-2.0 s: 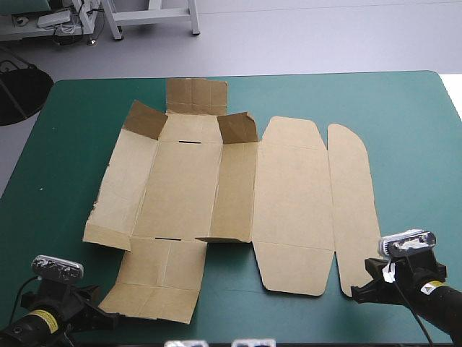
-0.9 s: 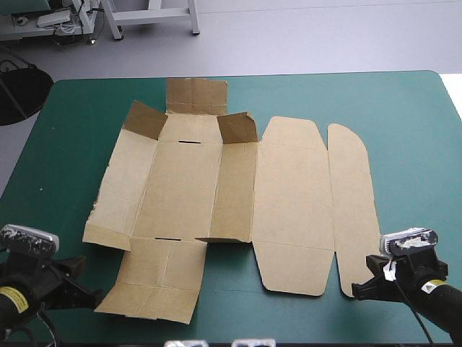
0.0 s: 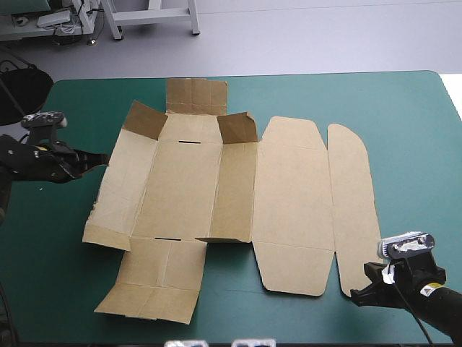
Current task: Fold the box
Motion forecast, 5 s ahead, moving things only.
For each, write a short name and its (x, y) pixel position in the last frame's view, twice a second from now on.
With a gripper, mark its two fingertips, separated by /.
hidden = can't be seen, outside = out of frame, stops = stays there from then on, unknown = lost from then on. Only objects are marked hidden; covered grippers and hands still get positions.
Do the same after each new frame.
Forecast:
brown cardboard box: (231, 202) (231, 202) (231, 202) (231, 202) (233, 202) (227, 201) (221, 200) (237, 218) (256, 232) (270, 242) (276, 243)
left gripper: (92, 166)/(92, 169) (76, 185)/(74, 191) (86, 187)/(74, 198) (126, 199)/(107, 208) (133, 198)/(130, 201) (130, 182)/(127, 183) (126, 165)/(123, 165) (167, 155)/(165, 153) (213, 145)/(213, 143) (233, 149)/(233, 147) (239, 153)/(239, 152)
right gripper: (365, 267)/(367, 265) (365, 267)/(367, 265) (365, 267)/(367, 265) (365, 267)/(367, 265) (365, 267)/(367, 265) (366, 267)/(367, 265) (367, 267)/(368, 265) (367, 267)/(369, 265) (367, 267)/(369, 265) (369, 264)/(370, 262) (372, 256)/(373, 254)

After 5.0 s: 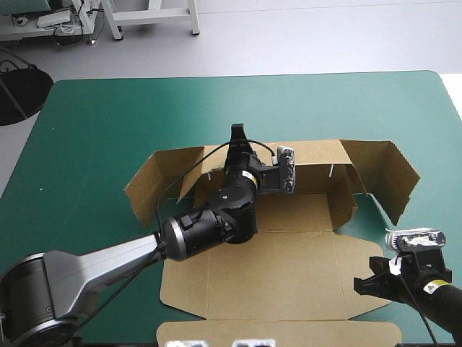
brown cardboard box: (276, 243) (276, 243) (276, 243) (276, 243) (275, 243) (271, 243) (267, 245) stops
right gripper: (370, 260)/(372, 258) (389, 208)/(391, 204) (378, 165)/(380, 161) (369, 131)/(369, 128) (369, 146)/(370, 143) (371, 159)/(372, 156) (365, 180)/(366, 177) (357, 196)/(358, 192) (349, 202)/(350, 198) (339, 206)/(341, 203) (333, 192)/(342, 199)

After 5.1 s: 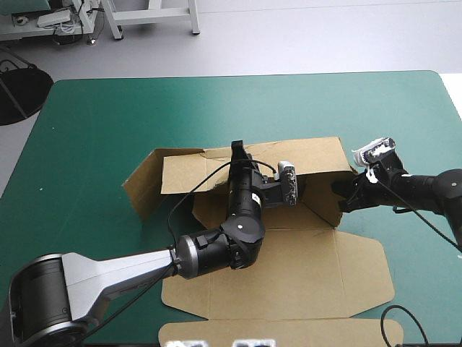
brown cardboard box: (266, 243) (266, 241) (266, 240) (267, 241) (267, 240) (265, 235) (263, 231) (258, 234) (251, 239) (246, 239) (244, 239)
left gripper: (240, 159)/(240, 157) (243, 158)/(243, 155) (258, 174)/(260, 146) (278, 197)/(283, 165) (271, 200)/(274, 172) (172, 139)/(156, 126) (73, 79)/(38, 81) (59, 102)/(30, 100) (67, 147)/(49, 135) (73, 165)/(58, 150) (73, 165)/(58, 150)
right gripper: (331, 187)/(343, 197) (334, 180)/(341, 183) (335, 180)/(340, 182) (335, 180)/(340, 182) (336, 179)/(341, 181) (340, 176)/(344, 178) (344, 173)/(348, 175) (328, 167)/(332, 168) (307, 160)/(311, 161) (302, 153)/(311, 154) (311, 128)/(328, 129)

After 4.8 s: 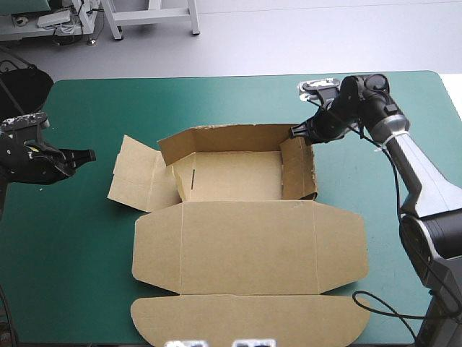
brown cardboard box: (244, 239) (244, 239) (244, 239) (246, 241) (237, 211) (219, 170) (209, 160) (223, 165) (229, 169) (223, 180) (217, 188)
left gripper: (73, 165)/(58, 150) (73, 165)/(58, 150) (73, 165)/(58, 150) (73, 165)/(59, 151) (49, 153)/(44, 147) (59, 138)/(58, 135) (59, 128)/(58, 125) (99, 108)/(98, 106) (118, 113)/(117, 110) (122, 118)/(121, 116) (124, 125)/(123, 121)
right gripper: (306, 144)/(321, 145) (318, 108)/(337, 109) (307, 149)/(324, 149) (295, 166)/(303, 165) (300, 131)/(304, 132) (319, 88)/(322, 89) (319, 77)/(323, 79) (317, 82)/(320, 84) (307, 84)/(310, 86) (287, 93)/(290, 94) (274, 98)/(278, 100)

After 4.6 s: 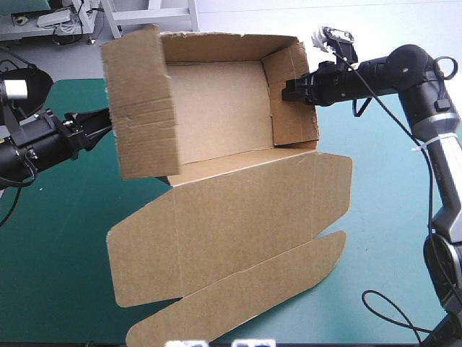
brown cardboard box: (222, 183) (216, 189) (210, 196) (204, 203) (186, 213) (189, 216) (208, 231) (216, 246) (222, 253) (226, 253) (228, 251)
left gripper: (123, 119)/(122, 116) (124, 126)/(124, 122) (126, 132)/(125, 128) (128, 139)/(127, 135) (108, 159)/(101, 162) (103, 160)/(92, 164) (135, 162)/(129, 164) (161, 171)/(156, 172) (172, 180)/(167, 180) (179, 179)/(163, 175) (174, 158)/(149, 151)
right gripper: (282, 95)/(286, 96) (272, 99)/(276, 101) (262, 103)/(266, 105) (252, 108)/(255, 109) (222, 121)/(226, 122) (229, 129)/(233, 130) (261, 149)/(265, 149) (274, 175)/(279, 174) (275, 186)/(288, 183) (274, 172)/(295, 167) (277, 151)/(299, 148)

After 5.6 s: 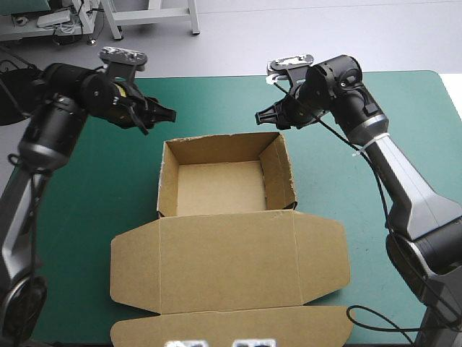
brown cardboard box: (230, 249) (238, 249) (247, 248) (284, 239) (371, 216) (405, 214) (410, 215) stops
left gripper: (159, 123)/(130, 116) (139, 152)/(118, 145) (119, 180)/(106, 174) (104, 219)/(96, 214) (95, 274)/(91, 271) (94, 294)/(92, 291) (87, 294)/(85, 293) (79, 292)/(76, 291) (96, 283)/(93, 281) (108, 283)/(105, 281) (108, 283)/(105, 281)
right gripper: (279, 128)/(301, 127) (286, 147)/(301, 146) (293, 167)/(302, 165) (336, 174)/(339, 173) (438, 163)/(439, 164) outside outside (408, 178)/(432, 169) (384, 257)/(388, 255) (377, 263)/(380, 261) (376, 261)/(379, 259)

